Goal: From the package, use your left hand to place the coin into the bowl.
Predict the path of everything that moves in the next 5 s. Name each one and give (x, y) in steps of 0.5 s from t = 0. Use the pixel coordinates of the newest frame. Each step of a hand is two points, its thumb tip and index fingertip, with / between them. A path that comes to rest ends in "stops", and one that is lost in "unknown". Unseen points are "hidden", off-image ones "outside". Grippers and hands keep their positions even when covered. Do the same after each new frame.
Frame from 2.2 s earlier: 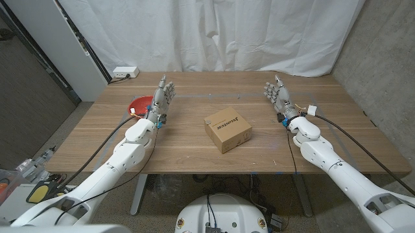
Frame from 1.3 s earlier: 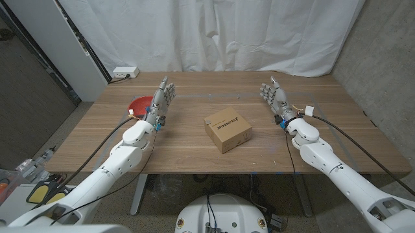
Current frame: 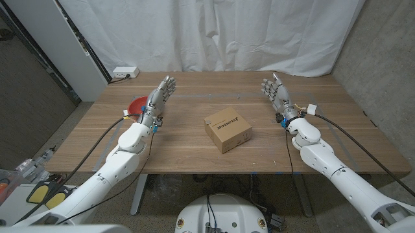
left robot hand: (168, 77)/(173, 78) (169, 80)/(172, 79) (169, 83)/(171, 80) (170, 87)/(170, 81) (170, 95)/(168, 85) (171, 101)/(167, 88) (174, 106)/(169, 90) (177, 109)/(174, 93) (178, 110)/(177, 95) (178, 113)/(179, 99) (179, 116)/(182, 103)

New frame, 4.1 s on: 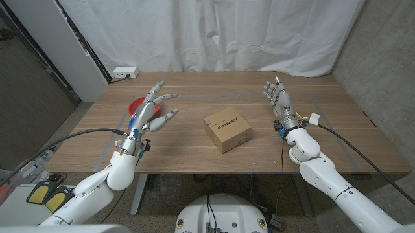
left robot hand: (178, 111)/(177, 95) (179, 113)/(180, 99) (179, 116)/(183, 104) (180, 119)/(186, 108) (187, 121)/(193, 109) (194, 123)/(200, 113) (197, 125)/(203, 114) (198, 125)/(204, 113) (199, 124)/(205, 112) stops
right robot hand: (277, 77)/(267, 82) (279, 75)/(268, 80) (282, 73)/(270, 79) stops

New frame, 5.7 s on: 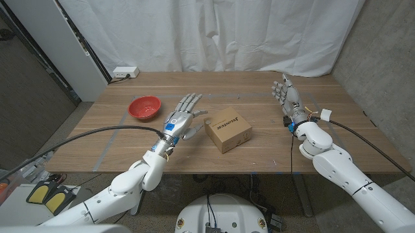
left robot hand: (203, 124)/(207, 112) (202, 125)/(206, 111) (205, 124)/(207, 111) (206, 125)/(208, 116) (206, 126)/(209, 118) (206, 126)/(210, 120) stops

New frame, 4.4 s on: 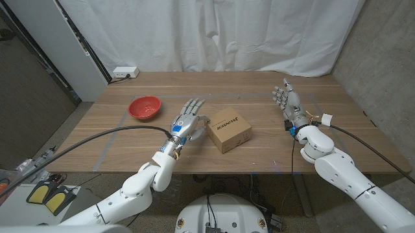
small silver coin: (208, 122) (208, 123) (209, 123) (209, 123) (209, 123) (209, 122) (209, 120) (207, 116) (205, 111) (200, 106) (193, 102)
left robot hand: (206, 126)/(209, 122) (206, 126)/(210, 122) (207, 125)/(210, 123) (207, 125)/(210, 123) (207, 124)/(209, 122) (207, 123)/(208, 121) (207, 120)/(209, 119) (205, 116)/(207, 114) (203, 110)/(205, 109) (198, 106)/(199, 104) (191, 102)/(191, 100)
right robot hand: (285, 79)/(276, 87) (285, 78)/(276, 87) (285, 78)/(276, 86) (285, 77)/(276, 85) (286, 76)/(276, 85) (287, 76)/(277, 84) (289, 76)/(279, 84) (291, 77)/(280, 84) (293, 78)/(281, 85) (303, 78)/(289, 83) (318, 77)/(301, 81)

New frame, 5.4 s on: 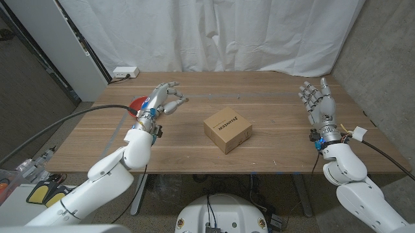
small silver coin: (187, 100) (177, 95) (168, 89) (159, 83) (152, 81) (144, 79) (138, 79) hidden hidden hidden hidden
left robot hand: (185, 100)/(184, 97) (175, 94)/(175, 92) (166, 88)/(166, 87) (157, 83)/(158, 81) (150, 80)/(150, 78) (142, 78)/(142, 76) (137, 78)/(135, 76) (132, 78)/(131, 76) (129, 79)/(127, 77) (127, 80)/(125, 78) (131, 85)/(129, 83)

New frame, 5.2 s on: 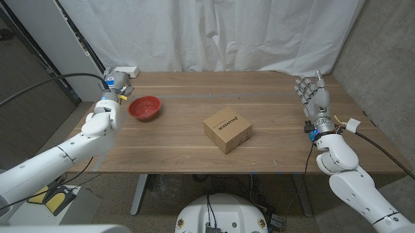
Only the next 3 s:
left robot hand: (133, 88)/(131, 85) (137, 94)/(135, 91) (141, 100)/(139, 97) (143, 105)/(142, 102) (143, 106)/(141, 103) (143, 107)/(141, 102) (142, 107)/(139, 98)
right robot hand: (318, 71)/(301, 76) (317, 69)/(300, 75) (315, 68)/(298, 74) (313, 67)/(296, 74) stops

